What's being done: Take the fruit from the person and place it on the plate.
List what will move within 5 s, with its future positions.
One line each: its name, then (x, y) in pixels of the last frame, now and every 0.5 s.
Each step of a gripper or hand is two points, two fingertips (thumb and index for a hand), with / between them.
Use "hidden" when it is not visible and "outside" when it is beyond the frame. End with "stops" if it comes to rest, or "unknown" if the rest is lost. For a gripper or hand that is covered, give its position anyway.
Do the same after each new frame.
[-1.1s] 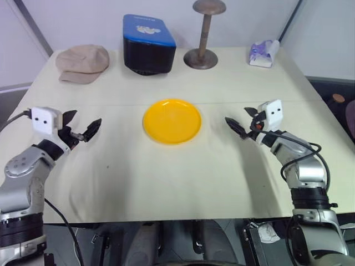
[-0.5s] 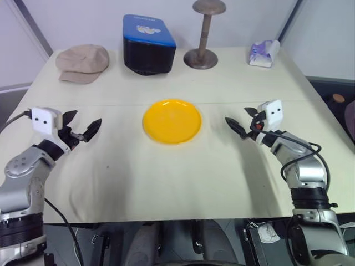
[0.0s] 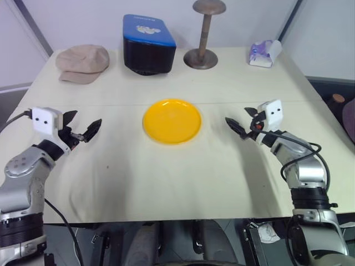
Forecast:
yellow-red fruit: hidden (346, 73) (146, 72) (129, 84) (126, 81) (130, 81) (130, 81) (125, 81) (129, 88) (165, 106) (175, 125)
left gripper: (78, 111)/(102, 119) (78, 111)/(102, 119) (78, 111)/(102, 119) (65, 100)/(92, 109) (68, 99)/(93, 108) (89, 82)/(113, 93) (108, 78)/(131, 89) (118, 75)/(140, 86) (124, 79)/(144, 92) (150, 81)/(166, 95) (143, 78)/(160, 91)
right gripper: (243, 108)/(225, 117) (244, 108)/(225, 117) (244, 108)/(225, 117) (244, 108)/(225, 117) (224, 110)/(212, 123) (225, 109)/(211, 122) (226, 109)/(211, 121) (227, 109)/(212, 121) (228, 113)/(212, 123) (229, 113)/(212, 123) (232, 112)/(214, 122)
human hand: outside (336, 64)/(329, 80) (141, 54)/(149, 83) (123, 67)/(132, 93) (120, 64)/(130, 92) (124, 63)/(134, 89) (125, 62)/(136, 86) (167, 67)/(174, 85) (288, 84)/(287, 92) outside outside

